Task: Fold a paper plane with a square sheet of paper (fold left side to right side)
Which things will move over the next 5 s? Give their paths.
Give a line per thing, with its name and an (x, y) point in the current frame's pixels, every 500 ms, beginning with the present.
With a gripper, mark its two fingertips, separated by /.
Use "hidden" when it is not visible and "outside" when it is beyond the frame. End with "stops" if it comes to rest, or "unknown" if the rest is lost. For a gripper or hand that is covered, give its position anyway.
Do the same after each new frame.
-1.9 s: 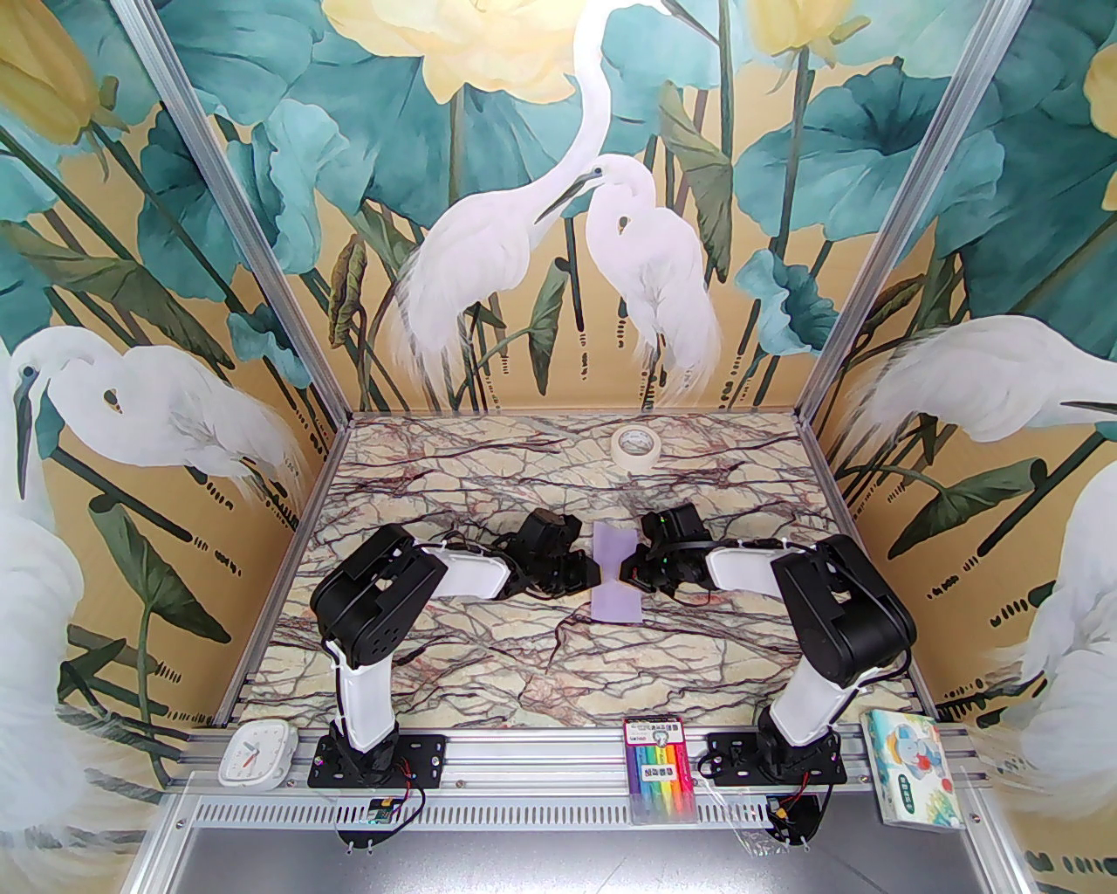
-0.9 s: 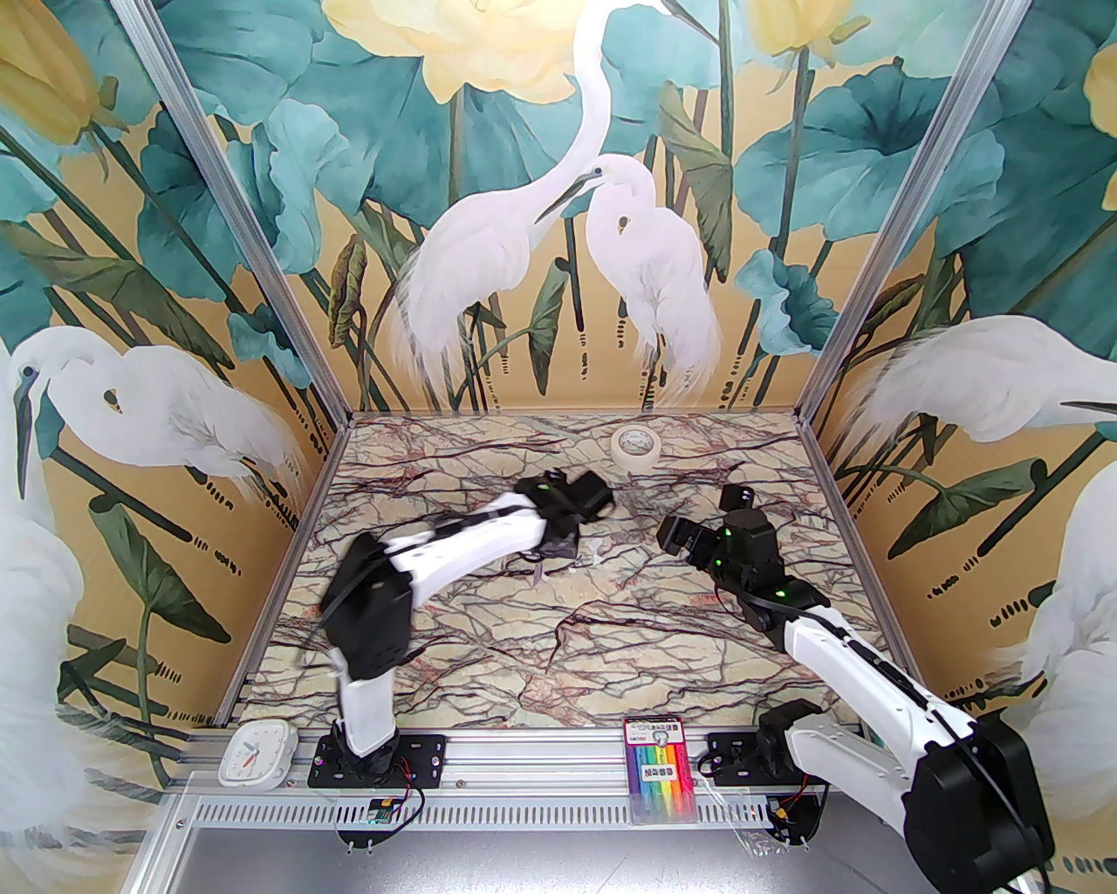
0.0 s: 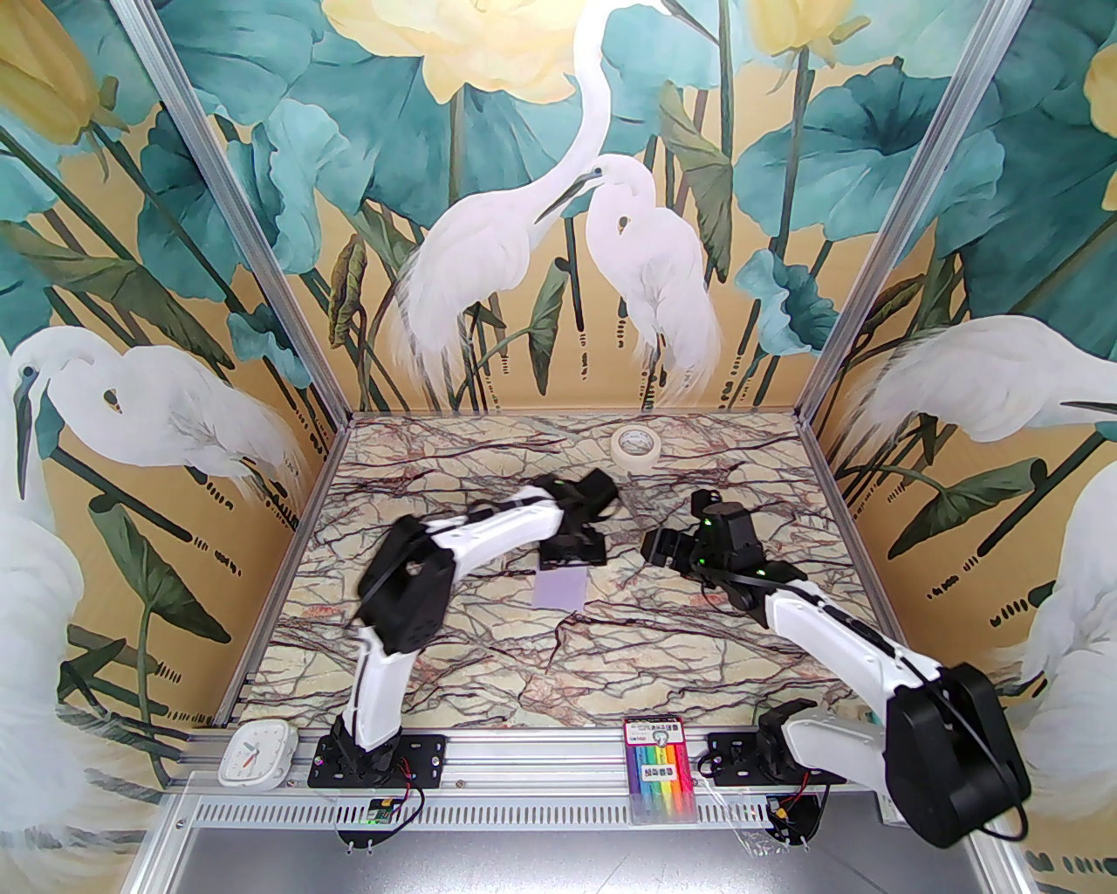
left gripper: (543, 568)/(541, 561) (538, 588)/(557, 573) (520, 599)/(560, 568) (531, 602)/(569, 566) (538, 589)/(576, 558) (543, 590)/(582, 560) (545, 583)/(580, 556) (550, 585)/(576, 564) (529, 578)/(562, 553) (516, 600)/(556, 569) (520, 600)/(565, 569)
right gripper: (644, 561)/(644, 550) (599, 568)/(597, 561) (581, 569)/(579, 564) stops

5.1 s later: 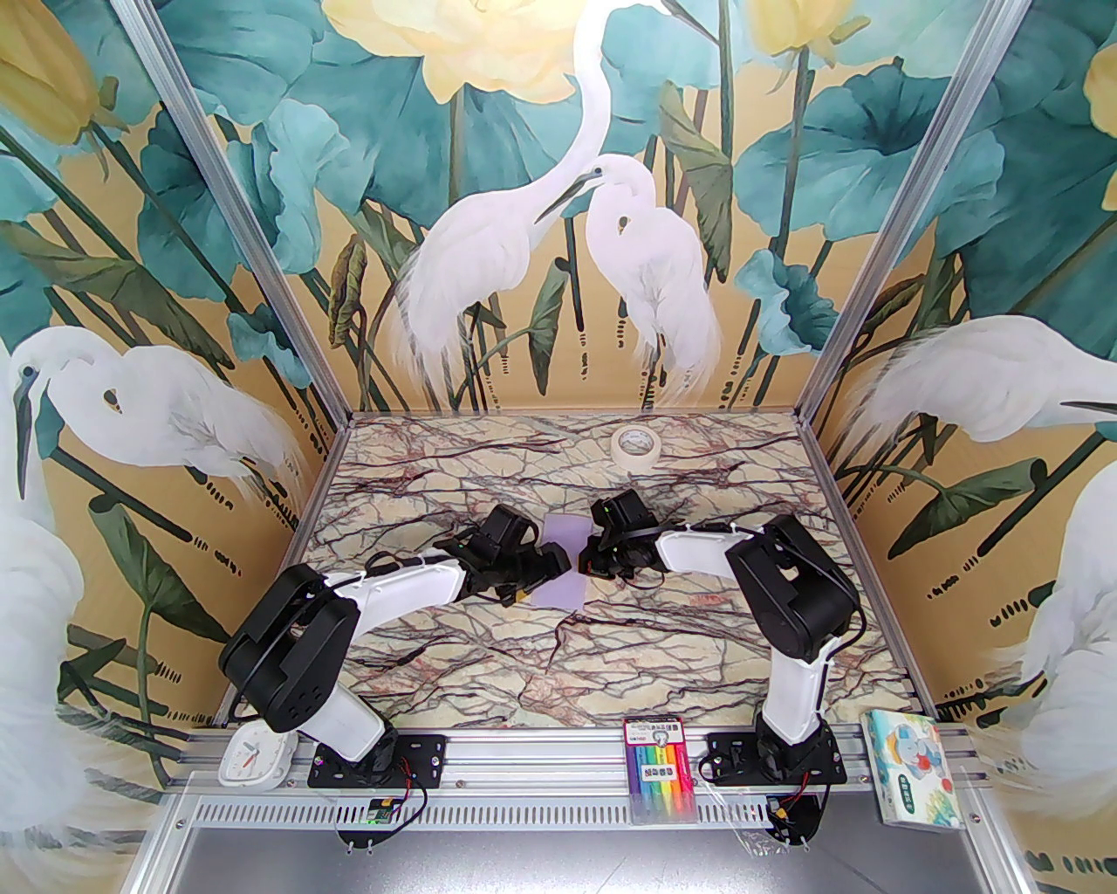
left gripper: (522, 599)/(567, 568) (527, 601)/(571, 573) (536, 596)/(578, 566) (543, 591)/(577, 565) (548, 587)/(572, 566) stops
right gripper: (583, 573)/(581, 568) (583, 573)/(581, 568) (583, 573)/(581, 568) (585, 573)/(581, 566) (588, 574)/(579, 564) (595, 578)/(583, 561) (618, 580)/(600, 566) (616, 581)/(595, 564) (614, 581)/(590, 562) stops

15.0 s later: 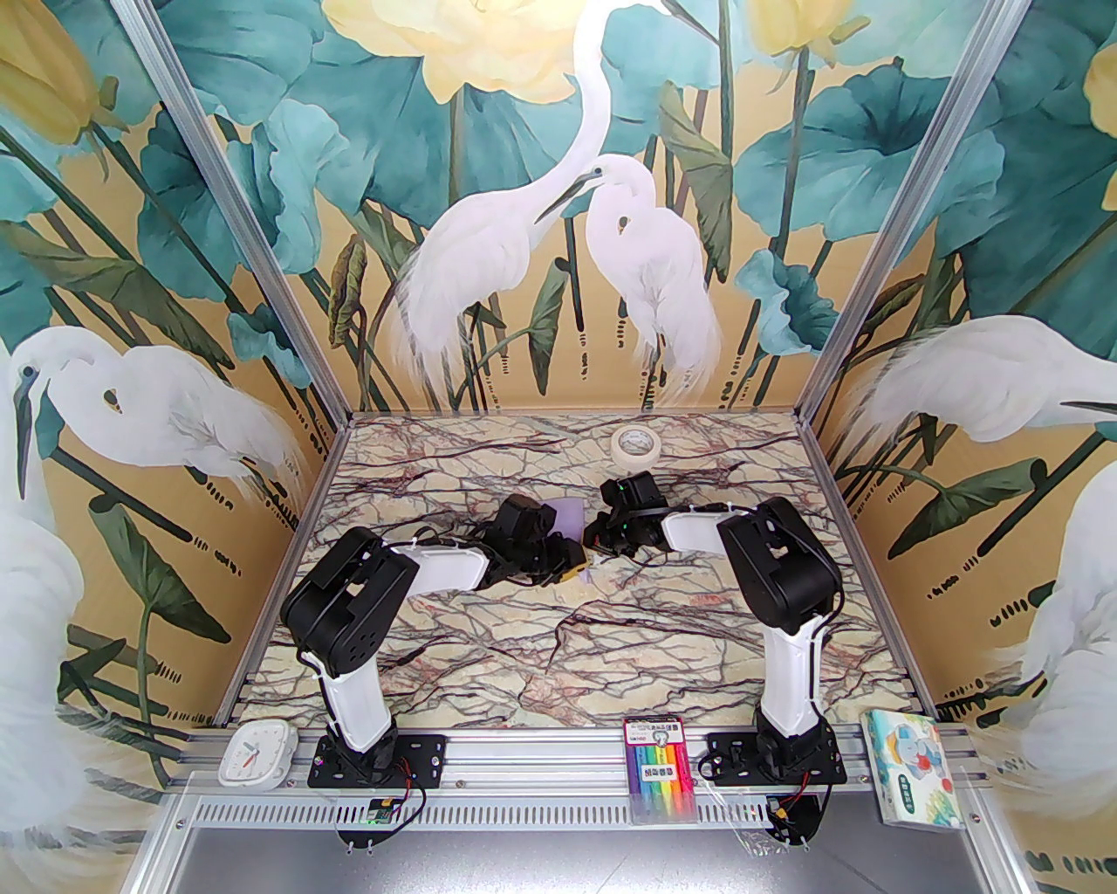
left gripper: (567, 580)/(586, 564) (571, 585)/(590, 571) (572, 585)/(592, 571) (566, 577)/(585, 562) (560, 569)/(579, 554) (553, 561)/(572, 545) (546, 561)/(566, 544) (540, 559)/(561, 542) stops
right gripper: (600, 557)/(583, 547) (600, 557)/(583, 547) (600, 557)/(583, 547) (600, 557)/(582, 547) (600, 557)/(582, 547) (600, 557)/(581, 547) (600, 557)/(581, 547) (599, 556)/(580, 546) (597, 555)/(578, 545) (586, 565)/(565, 556) (583, 573)/(562, 564)

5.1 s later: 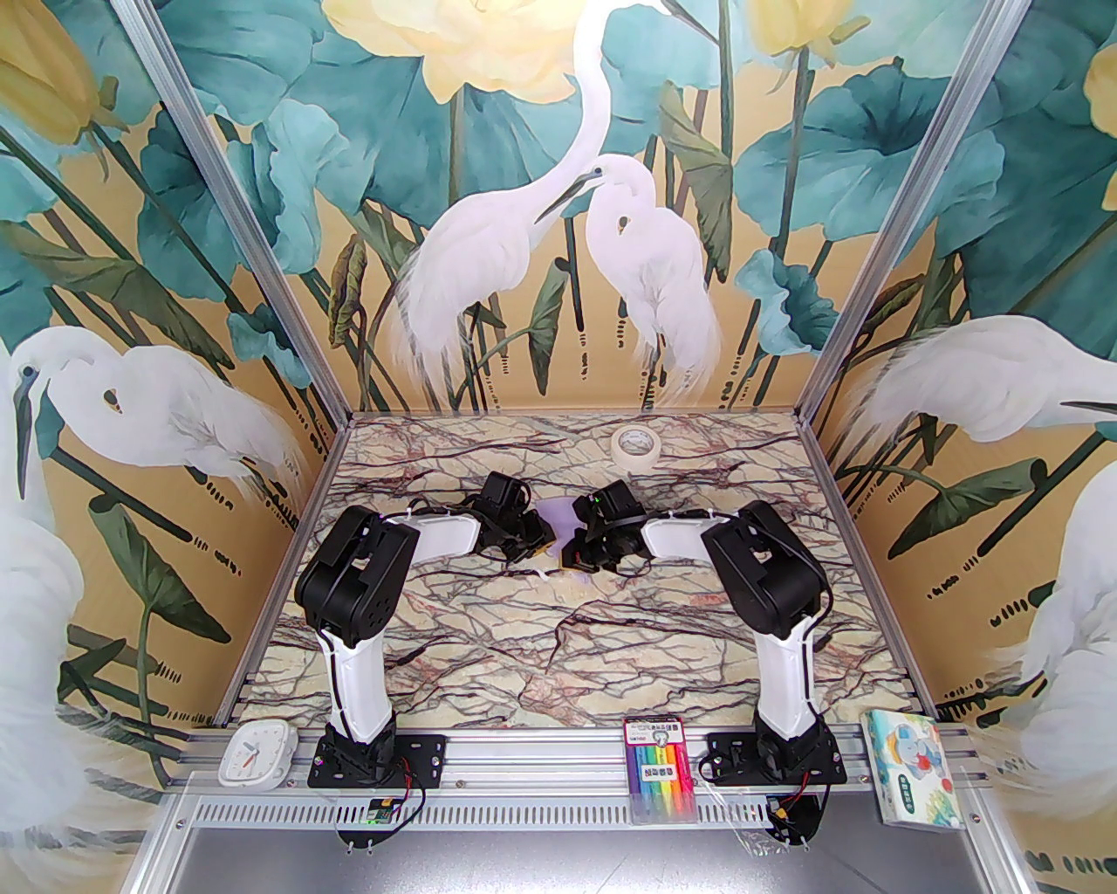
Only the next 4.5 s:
right gripper: (583, 574)/(562, 566) (597, 592)/(576, 585) (596, 585)/(575, 577) (594, 578)/(575, 570) stops

